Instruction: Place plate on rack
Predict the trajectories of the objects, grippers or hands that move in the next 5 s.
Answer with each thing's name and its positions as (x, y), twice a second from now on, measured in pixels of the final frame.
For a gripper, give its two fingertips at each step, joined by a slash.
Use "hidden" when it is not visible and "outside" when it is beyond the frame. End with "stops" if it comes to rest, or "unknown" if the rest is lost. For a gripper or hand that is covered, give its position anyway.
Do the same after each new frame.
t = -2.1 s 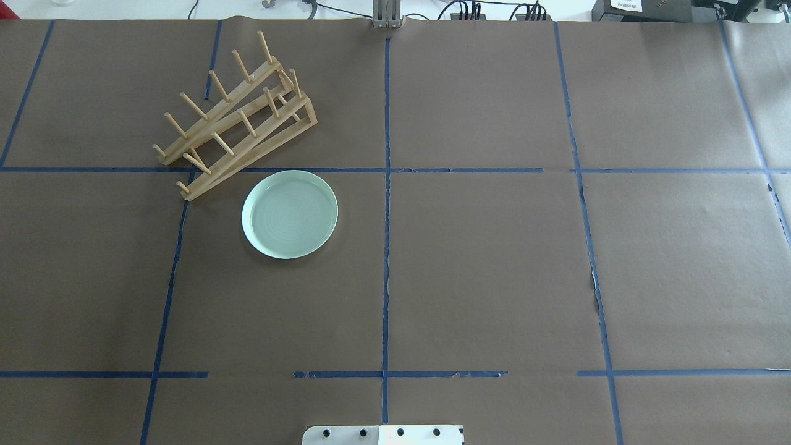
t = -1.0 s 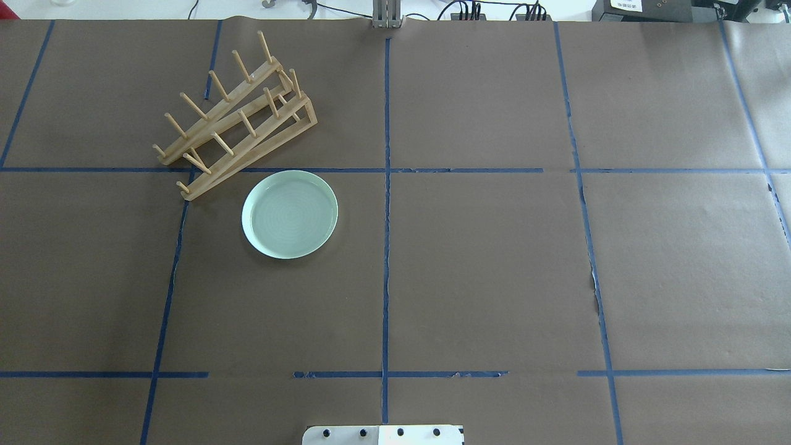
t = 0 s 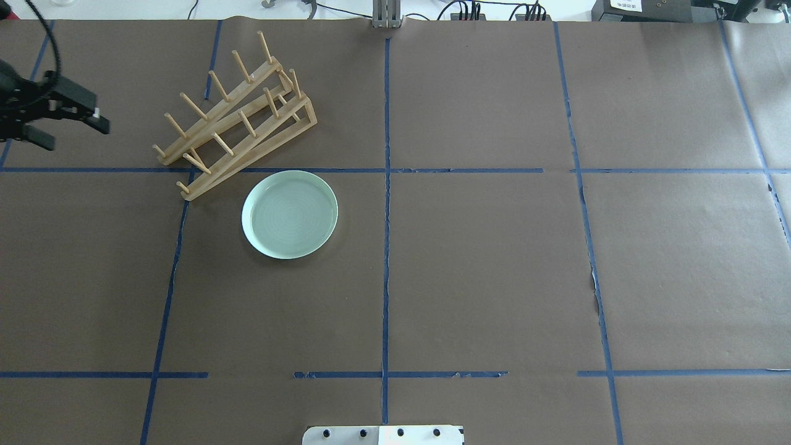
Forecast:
pale green plate: (290, 214) (290, 214) (290, 214) (290, 214) (290, 214) (292, 211) (294, 208) (299, 191) (309, 152) (303, 113) (282, 74)
robot's left gripper: (50, 142)/(102, 129) (239, 176)/(288, 161) (301, 198)/(345, 189) (311, 210)/(349, 204) (317, 217)/(349, 212) (323, 222)/(344, 219) (334, 219)/(338, 218) (342, 187)/(345, 186) (345, 133)/(346, 132) (318, 47)/(319, 46) outside

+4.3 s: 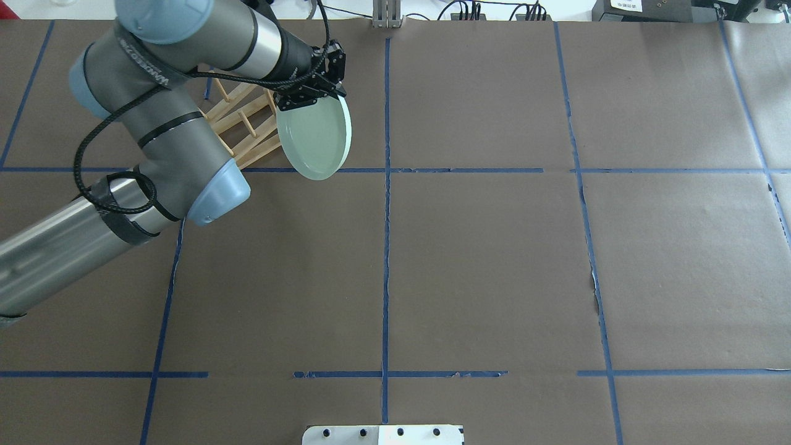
pale green plate: (314, 132) (292, 93) (271, 54) (249, 14) (250, 27) (256, 41) (261, 55) (264, 63) stops
robot's left gripper: (339, 92)/(340, 91) outside outside outside outside outside (262, 15)/(262, 14) (265, 28)/(266, 27) (268, 35)/(268, 34) (263, 44)/(274, 23) (223, 61)/(247, 29)

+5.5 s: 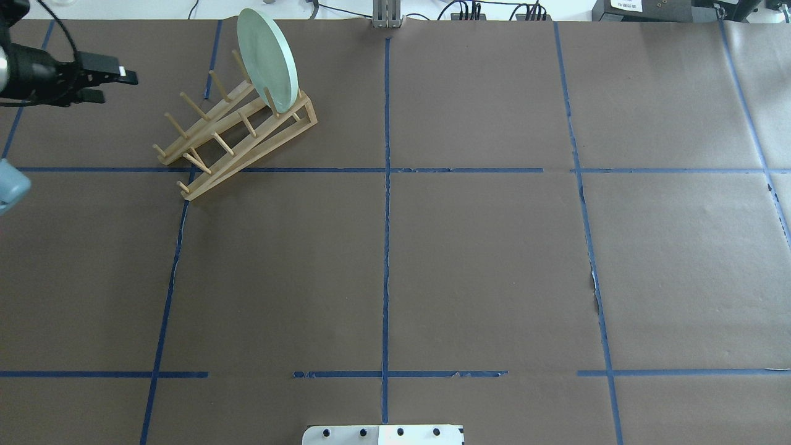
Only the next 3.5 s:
robot's left gripper: (109, 96)/(141, 80) outside outside outside outside outside outside outside

